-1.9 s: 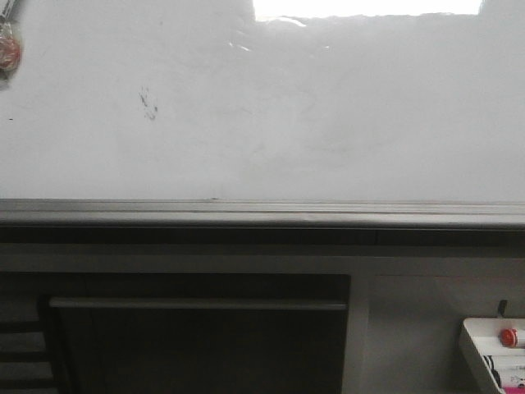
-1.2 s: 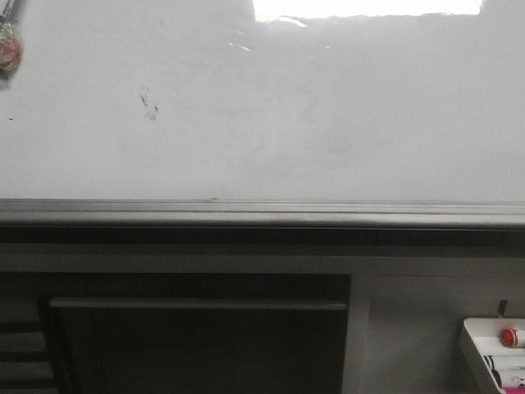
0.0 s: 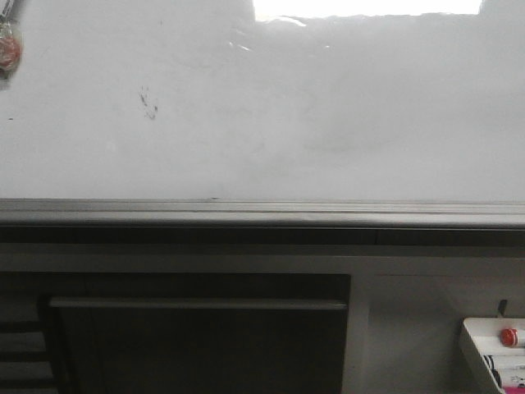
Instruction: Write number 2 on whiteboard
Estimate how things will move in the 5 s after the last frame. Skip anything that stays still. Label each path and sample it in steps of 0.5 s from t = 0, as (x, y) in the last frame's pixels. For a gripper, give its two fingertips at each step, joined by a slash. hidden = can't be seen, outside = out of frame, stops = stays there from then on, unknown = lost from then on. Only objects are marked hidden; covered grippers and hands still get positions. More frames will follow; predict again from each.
black marker with taped red magnet: (7, 40) (7, 40) (7, 40) (7, 40) (7, 40) (7, 40) (13, 37) (17, 17) (138, 37) (224, 43) (239, 43)
left gripper: outside outside outside outside (2, 87)/(0, 49) (5, 84)/(2, 42) (6, 76)/(0, 39) outside (121, 101)/(135, 62) (176, 101)/(191, 61) (191, 100)/(206, 59)

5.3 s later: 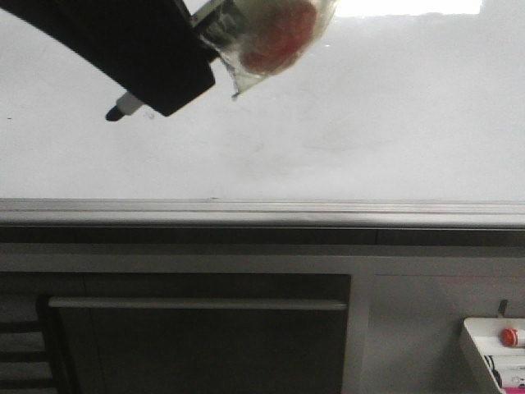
black marker with taped red magnet: (240, 42) (241, 42) (242, 43) (240, 38) (226, 8) (481, 12) (484, 44) (438, 54) (299, 18) (319, 39) (329, 58)
right gripper: outside outside outside (295, 16)/(308, 0) outside outside outside (521, 12)/(523, 37) outside (324, 22)/(354, 25) (332, 45)/(363, 45)

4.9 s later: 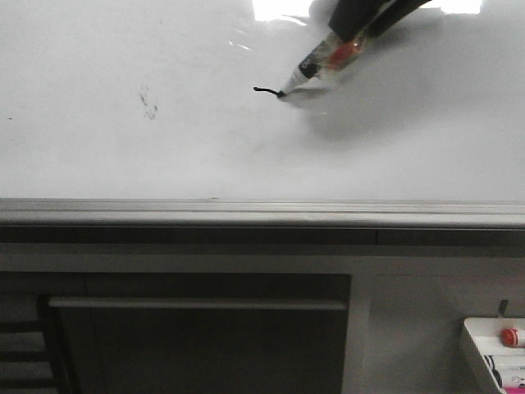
black marker with taped red magnet: (335, 48) (306, 100) (348, 109) (270, 26) (235, 11) (211, 15) (172, 17) (108, 19) (45, 22) (8, 28) (10, 42)
left gripper: outside outside outside outside outside outside (220, 38)/(231, 8) outside outside outside (7, 94)/(0, 57)
right gripper: (339, 34)/(369, 34) (305, 89)/(339, 87) (348, 95)/(383, 90) outside outside outside outside outside outside outside outside

